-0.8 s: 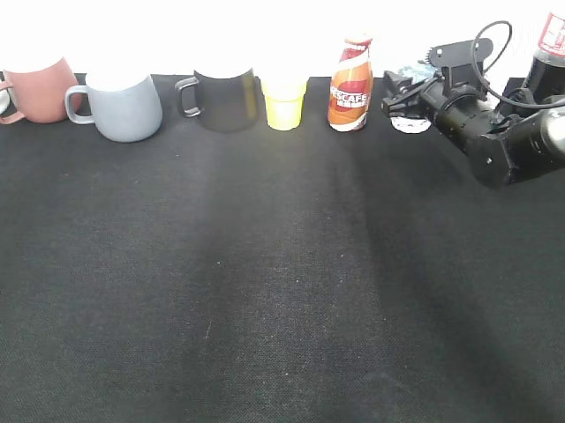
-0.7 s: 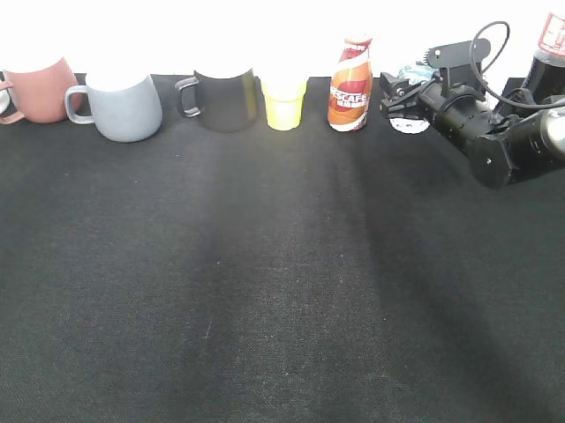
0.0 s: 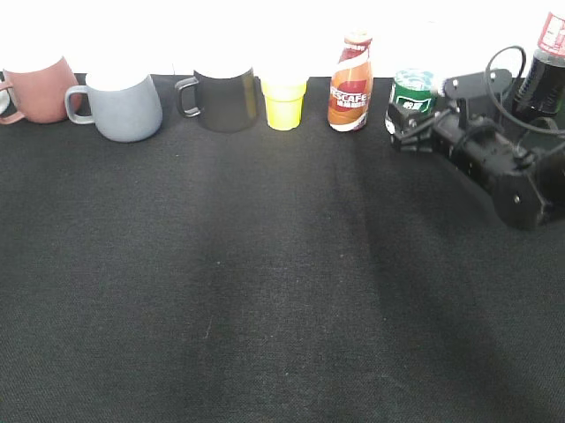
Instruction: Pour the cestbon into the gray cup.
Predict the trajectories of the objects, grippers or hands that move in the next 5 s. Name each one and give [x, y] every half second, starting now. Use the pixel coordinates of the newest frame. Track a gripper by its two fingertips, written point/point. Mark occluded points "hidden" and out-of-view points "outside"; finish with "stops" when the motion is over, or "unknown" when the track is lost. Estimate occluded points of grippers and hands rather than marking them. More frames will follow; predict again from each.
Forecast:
robot's right gripper: [401, 111]/[440, 102] [455, 68]/[507, 56] outside outside outside outside outside outside outside outside outside

